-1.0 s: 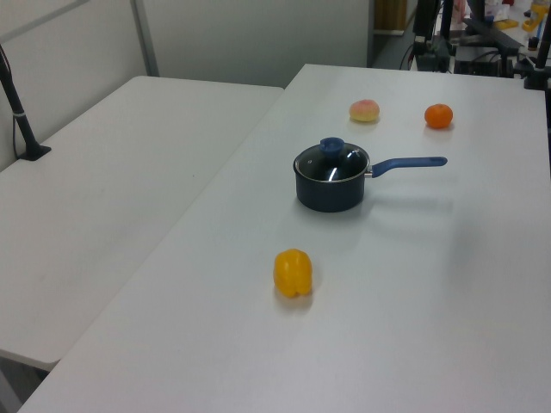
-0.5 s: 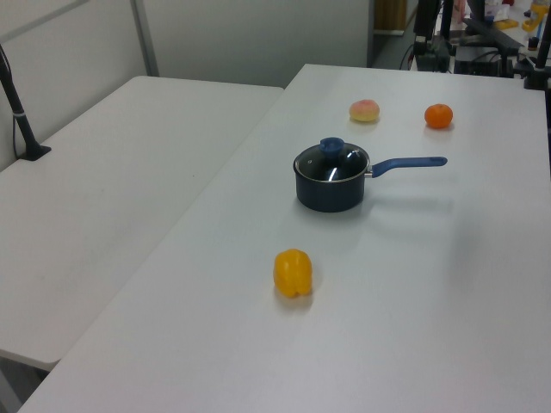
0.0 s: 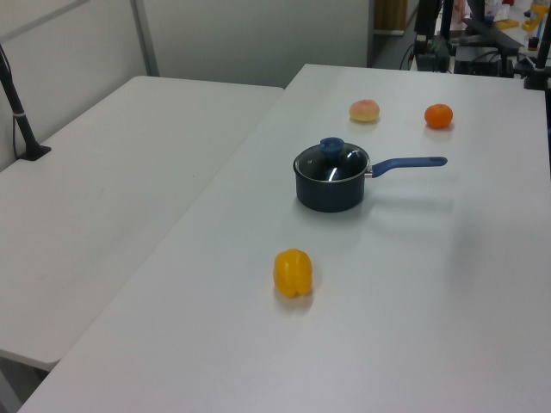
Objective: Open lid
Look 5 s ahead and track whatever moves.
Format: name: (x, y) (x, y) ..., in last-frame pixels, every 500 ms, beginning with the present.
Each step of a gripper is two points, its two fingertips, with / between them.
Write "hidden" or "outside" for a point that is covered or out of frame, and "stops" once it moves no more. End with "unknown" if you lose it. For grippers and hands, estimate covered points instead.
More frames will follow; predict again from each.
glass lid with blue knob: (331, 160) (331, 160) (331, 160) (331, 160) (331, 160) (331, 160) (331, 160) (332, 157) (335, 146) (364, 120) (428, 136)
gripper: (425, 39)/(418, 54) (427, 47)/(419, 61) (398, 59)/(389, 74) (368, 86)/(352, 102) (350, 119)/(331, 136) (342, 128)/(322, 145) (340, 138)/(321, 156) (336, 144)/(323, 157) (339, 130)/(325, 142) (369, 100)/(355, 113) (423, 114)/(414, 131)

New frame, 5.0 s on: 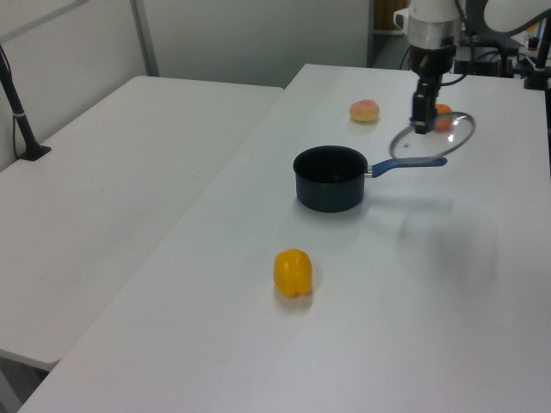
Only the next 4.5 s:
glass lid with blue knob: (432, 137) (465, 168) (452, 199) (436, 217) (431, 221) (430, 223) (425, 226) stops
gripper: (427, 116)/(419, 132) (459, 150)/(457, 168) (442, 186)/(440, 204) (430, 197)/(425, 214) (429, 202)/(423, 218) (430, 202)/(423, 219) (433, 192)/(424, 216) (432, 137)/(420, 161) (434, 82)/(419, 99) (427, 53)/(419, 69)

